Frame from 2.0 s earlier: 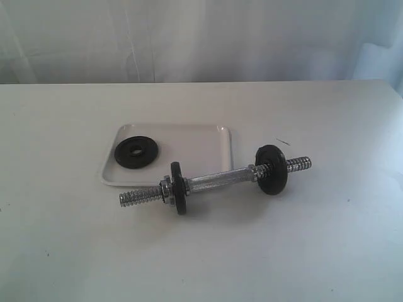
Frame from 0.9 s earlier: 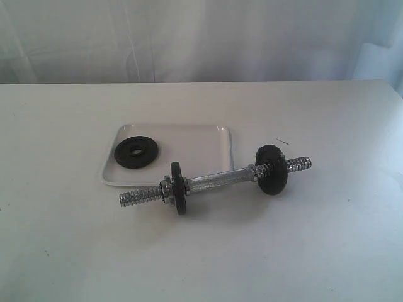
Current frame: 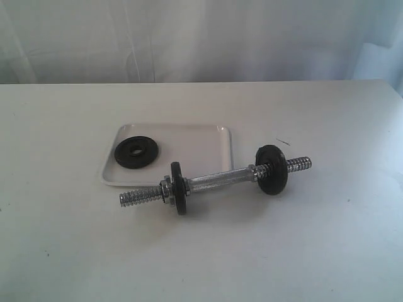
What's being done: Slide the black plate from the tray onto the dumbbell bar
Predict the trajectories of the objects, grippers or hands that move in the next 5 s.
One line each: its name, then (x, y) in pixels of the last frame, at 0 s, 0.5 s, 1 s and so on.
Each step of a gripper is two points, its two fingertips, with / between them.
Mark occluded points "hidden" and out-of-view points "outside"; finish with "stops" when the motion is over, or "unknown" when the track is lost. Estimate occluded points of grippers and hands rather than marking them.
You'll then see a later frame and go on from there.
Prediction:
chrome dumbbell bar with plates: (219, 180) (219, 180) (219, 180) (219, 180) (219, 180) (219, 180) (219, 180) (218, 180) (218, 186) (218, 192) (223, 197)
robot's right gripper: outside outside (328, 108)/(370, 130) (244, 119)/(278, 147) (231, 153)/(258, 181) (229, 162)/(252, 191) (223, 163)/(243, 192) (224, 173)/(245, 201) (227, 174)/(242, 195) (228, 180)/(239, 194) (229, 184)/(239, 197)

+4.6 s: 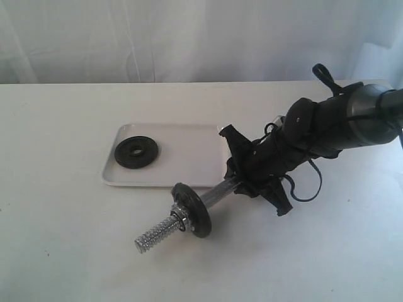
chrome dumbbell bar with plates: (218, 193) (225, 198) (232, 203) (250, 206) (271, 206) (296, 200) (304, 190) (303, 185) (302, 183) stops
robot's right gripper: (228, 181)/(238, 195) (230, 185)/(241, 197) (231, 189)/(244, 198) (241, 193)/(256, 200) (250, 194)/(265, 195) (265, 194)/(277, 188) (272, 192)/(279, 181) (272, 187)/(279, 176) (270, 189)/(279, 176) (269, 187)/(279, 173) (264, 184)/(271, 174)

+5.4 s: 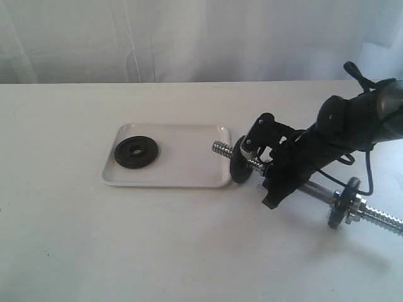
chrome dumbbell bar with plates: (300, 185) (285, 181) (283, 174) (286, 174) (288, 176) (288, 176) (288, 176) (289, 178) stops
robot's left gripper: outside outside outside outside outside outside outside (8, 124)/(45, 112) (70, 119)/(103, 111) (110, 127)/(141, 126) (125, 140)/(154, 148)
robot's right gripper: (267, 188)/(273, 177) (246, 182)/(251, 171) (243, 176)/(247, 164) (245, 174)/(249, 162) (246, 178)/(250, 166) (246, 178)/(250, 166) (246, 178)/(250, 166) (247, 178)/(250, 166) (249, 182)/(252, 170) stops

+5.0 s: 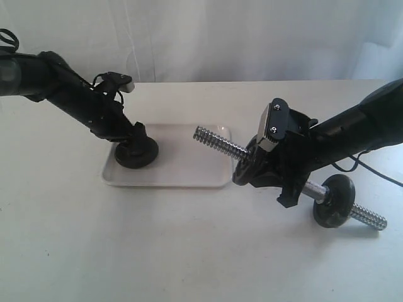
black weight plate: (136, 152) (138, 152) (144, 151) (146, 149) (146, 149) (149, 137) (150, 114) (145, 107) (160, 114) (181, 119) (186, 121)
chrome dumbbell bar with plates: (290, 180) (290, 179) (292, 178) (292, 178) (292, 178) (292, 178) (291, 177) (289, 174) (285, 174) (284, 174) (282, 174)
robot's left gripper: (125, 140)/(154, 148) (124, 147)/(154, 162) (132, 145)/(162, 164) (133, 144)/(164, 162) (133, 145)/(164, 162) (138, 148)/(169, 158) (146, 110)/(158, 87) (145, 126)/(151, 101) (163, 131)/(169, 108) (181, 135)/(189, 114) (187, 137)/(195, 116)
robot's right gripper: (250, 182)/(253, 169) (250, 181)/(253, 169) (251, 180)/(254, 168) (251, 180)/(254, 168) (251, 180)/(254, 168) (251, 180)/(254, 168) (251, 178)/(255, 166) (249, 174)/(253, 161) (245, 175)/(249, 163) (242, 173)/(247, 161) (241, 174)/(245, 162)

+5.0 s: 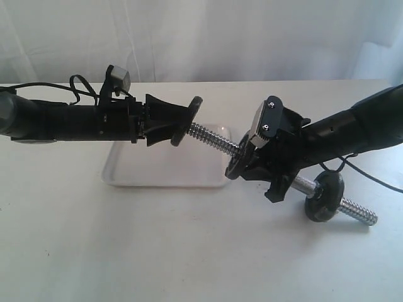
black weight plate: (186, 121) (186, 122) (195, 120) (195, 123) (188, 125) (192, 128) (196, 130) (200, 133) (205, 135) (221, 146) (235, 163)
chrome dumbbell bar with plates: (282, 174) (282, 174) (284, 175) (282, 175) (279, 172) (277, 172) (277, 173) (278, 173) (279, 174) (281, 176) (285, 182)
robot's left gripper: (187, 137)/(195, 116) (186, 137)/(195, 117) (193, 138)/(203, 116) (193, 138)/(202, 117) (189, 141)/(197, 119) (193, 145)/(201, 124) (193, 145)/(201, 124) (194, 146)/(203, 124) (198, 152)/(209, 126) (200, 150)/(210, 124) (183, 147)/(193, 121)
robot's right gripper: (241, 174)/(245, 162) (241, 174)/(245, 162) (241, 173)/(245, 161) (241, 174)/(245, 162) (239, 170)/(243, 158) (236, 171)/(240, 159) (235, 171)/(240, 159) (236, 172)/(240, 160) (236, 172)/(240, 160) (240, 173)/(245, 161) (241, 184)/(244, 171)

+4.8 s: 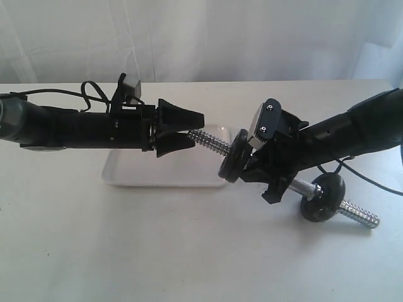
black weight plate: (233, 154) (239, 178) (240, 191) (233, 188) (225, 182) stops
chrome dumbbell bar with plates: (282, 178) (290, 188) (296, 194) (291, 192) (285, 188) stops
robot's left gripper: (197, 149)/(207, 122) (165, 142)/(174, 117) (165, 143)/(173, 118) (165, 143)/(173, 119) (165, 144)/(173, 120) (165, 144)/(173, 120) (164, 144)/(173, 121) (166, 144)/(166, 143) (119, 165)/(121, 164) (64, 162)/(66, 162) (56, 160)/(59, 160)
robot's right gripper: (240, 175)/(244, 163) (251, 202)/(250, 188) (255, 210)/(254, 196) (252, 208)/(252, 194) (239, 206)/(243, 178) (238, 199)/(246, 172) (239, 182)/(253, 158) (273, 147)/(274, 146) (311, 140)/(311, 140) (372, 155)/(372, 155) (376, 150)/(376, 150)

